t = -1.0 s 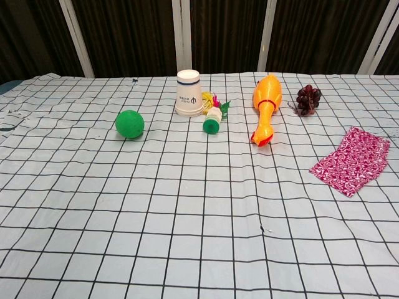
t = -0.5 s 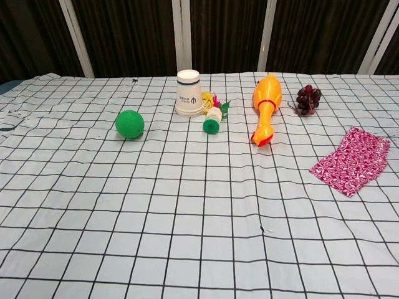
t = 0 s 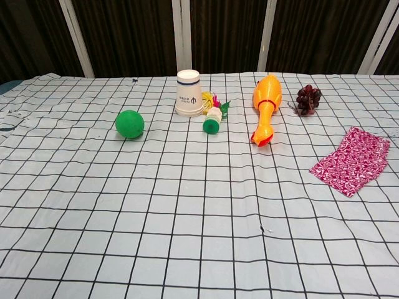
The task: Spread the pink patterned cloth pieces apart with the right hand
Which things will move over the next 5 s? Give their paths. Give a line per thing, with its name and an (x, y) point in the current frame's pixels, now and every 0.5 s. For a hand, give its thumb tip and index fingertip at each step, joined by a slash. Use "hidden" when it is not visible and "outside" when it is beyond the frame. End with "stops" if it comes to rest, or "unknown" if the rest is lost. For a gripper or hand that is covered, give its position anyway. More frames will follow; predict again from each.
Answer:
pink patterned cloth piece: (337, 178) (337, 178) (337, 178) (337, 178) (337, 178) (337, 179) (330, 184) (321, 193) (317, 196) stops
right robot hand: outside (398, 167)/(379, 130) (389, 176)/(357, 140) (369, 190)/(334, 156) (365, 202)/(331, 172) (370, 211)/(335, 180) (364, 217)/(327, 185) (358, 228)/(318, 195) (360, 221)/(321, 188) (375, 193)/(339, 163) (381, 193)/(348, 166)

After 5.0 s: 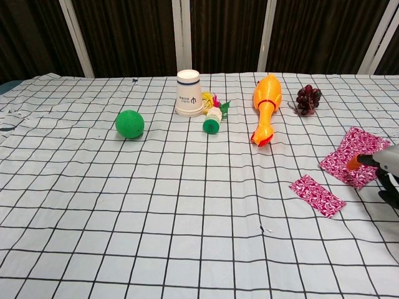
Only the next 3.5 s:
pink patterned cloth piece: (345, 171) (344, 171) (327, 166) (310, 162) (293, 158) (284, 155) stops
right robot hand: (381, 193)/(348, 166) (371, 197)/(341, 173) (350, 191)/(323, 169) (327, 186)/(305, 165) (308, 179)/(287, 160) (301, 160)/(280, 139) (347, 133)/(316, 101) (398, 118)/(363, 85)

